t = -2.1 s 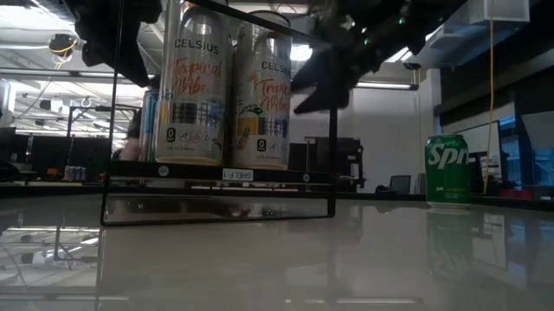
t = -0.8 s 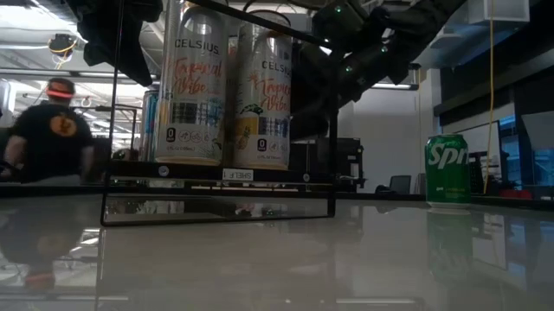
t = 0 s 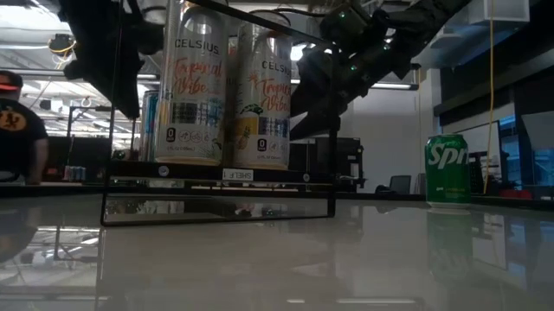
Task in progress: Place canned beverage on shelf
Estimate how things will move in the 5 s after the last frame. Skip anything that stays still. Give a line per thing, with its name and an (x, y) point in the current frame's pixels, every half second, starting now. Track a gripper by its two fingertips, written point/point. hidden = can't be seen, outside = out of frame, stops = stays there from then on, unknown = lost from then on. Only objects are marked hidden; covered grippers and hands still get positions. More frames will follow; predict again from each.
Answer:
green Sprite can: (448, 172) (448, 172) (448, 172) (448, 172) (448, 172) (448, 172) (448, 172) (448, 172) (448, 172) (446, 172) (422, 163)
robot's left gripper: (137, 118)/(137, 118) (146, 129)/(146, 129) (128, 123)/(128, 123) (131, 89)/(131, 89) (133, 87)/(133, 87) stops
robot's right gripper: (278, 118)/(287, 139) (278, 119)/(287, 139) (288, 109)/(296, 129) (320, 64)/(324, 90) (396, 58)/(393, 83) (440, 102)/(438, 115) (449, 130)/(439, 136) (452, 149)/(440, 152) (454, 157)/(441, 160) (453, 157)/(441, 160) (441, 148)/(431, 153)

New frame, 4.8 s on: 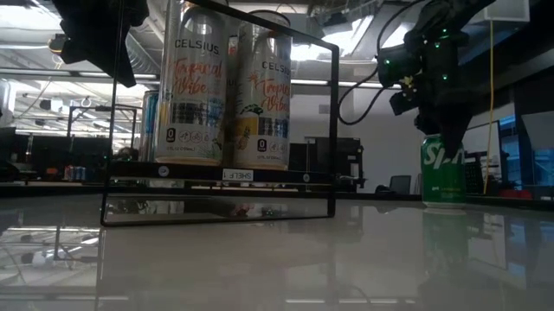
green Sprite can: (443, 171) (391, 151) (339, 131) (287, 111) hidden hidden hidden hidden hidden hidden hidden
robot's left gripper: (134, 86)/(134, 86) (134, 86)/(134, 86) (133, 86)/(133, 86) (135, 84)/(135, 84) (136, 84)/(136, 84) (138, 83)/(138, 83) (138, 83)/(138, 83) (139, 83)/(139, 83) (139, 83)/(139, 83) (139, 82)/(139, 82) (144, 79)/(144, 79)
robot's right gripper: (447, 157)/(437, 160) (402, 125)/(393, 131) (335, 106)/(327, 114) (296, 100)/(290, 107) (272, 87)/(266, 97) (262, 86)/(253, 95) (260, 92)/(249, 102) (257, 105)/(246, 114) (253, 104)/(243, 113) (249, 102)/(239, 110) (238, 98)/(231, 106)

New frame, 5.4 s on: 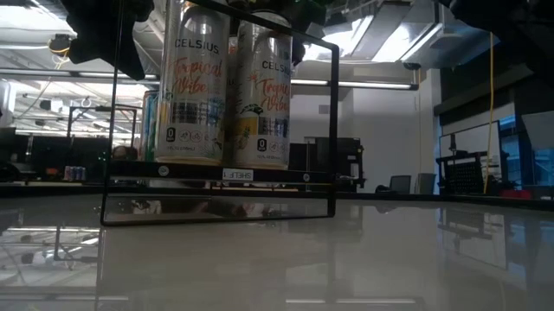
robot's right gripper: (247, 103)/(238, 111) (257, 113)/(246, 122) (257, 115)/(245, 124) (255, 115)/(243, 123) (275, 115)/(265, 119) (309, 71)/(302, 87) (322, 122)/(326, 132) (320, 150)/(329, 151) (324, 160)/(332, 160) (321, 157)/(328, 160) (327, 163)/(332, 166)

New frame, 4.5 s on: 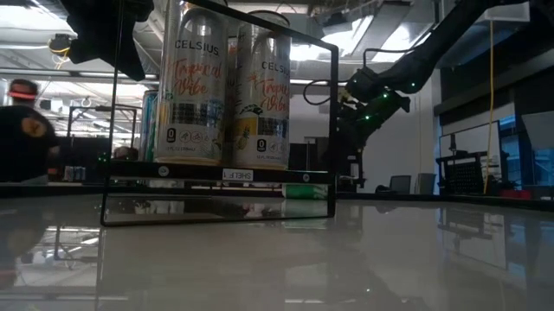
green Sprite can: (309, 185) (309, 185) (309, 185) (309, 185) (306, 185) (301, 185) (300, 185) (324, 177) (359, 159) (373, 151) (372, 149)
robot's right gripper: (321, 157)/(328, 160) (327, 163)/(332, 166) (327, 179)/(331, 181) (327, 188)/(331, 188) (323, 184)/(326, 186) (320, 191)/(320, 191) (321, 195)/(321, 195) (348, 178)/(347, 179) (388, 144)/(381, 149) (407, 131)/(399, 139) (409, 128)/(400, 136)

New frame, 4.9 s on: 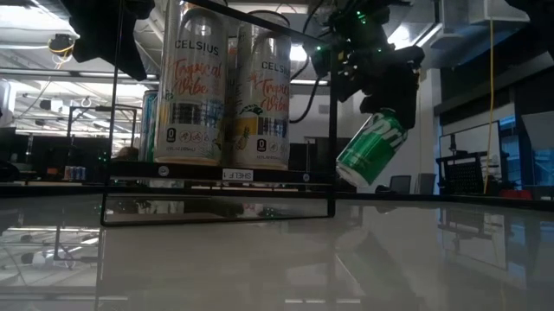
green Sprite can: (373, 149) (368, 150) (362, 151) (337, 139) (299, 117) (296, 115) (296, 115) (294, 114) (289, 112) (284, 110) (282, 109)
robot's left gripper: (145, 79)/(145, 79) (169, 65)/(169, 65) (208, 16)/(208, 16) (221, 13)/(221, 12) (225, 29)/(229, 21) (239, 51)/(246, 40) (234, 56)/(243, 47) (233, 57)/(246, 43) (235, 55)/(251, 35) (259, 59)/(270, 36) (259, 63)/(268, 44)
robot's right gripper: (410, 127)/(400, 136) (409, 131)/(399, 137) (406, 132)/(397, 138) (371, 134)/(363, 138) (332, 115)/(328, 119) (328, 113)/(325, 117) (328, 113)/(325, 117) (327, 113)/(324, 117) (322, 112)/(320, 116) (320, 111)/(318, 115) (314, 110)/(311, 113)

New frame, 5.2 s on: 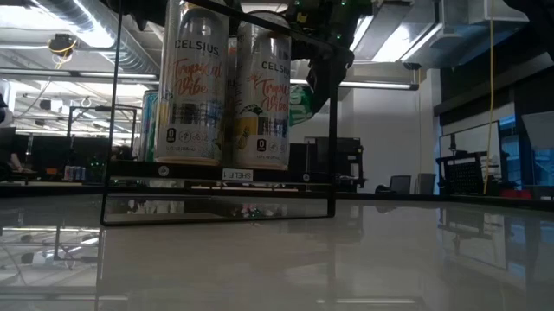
green Sprite can: (281, 109) (276, 105) (273, 94) (275, 105) (295, 184) (308, 185) (303, 184) (297, 184) (290, 184) (281, 184) (278, 184)
robot's left gripper: (259, 63)/(268, 44) (261, 62)/(269, 42) (259, 62)/(269, 44) (263, 69)/(271, 52) (266, 77)/(274, 62) (266, 77)/(274, 62) (247, 64)/(253, 46) (228, 66)/(234, 52) (201, 41)/(207, 23) (185, 29)/(190, 7) (183, 29)/(187, 4)
robot's right gripper: (314, 110)/(311, 114) (311, 108)/(309, 111) (306, 84)/(304, 89) (304, 74)/(301, 84) (324, 89)/(321, 94) (310, 86)/(308, 91) (310, 88)/(308, 92) (320, 105)/(322, 115) (307, 126)/(313, 141) (296, 123)/(305, 137) (294, 122)/(306, 138)

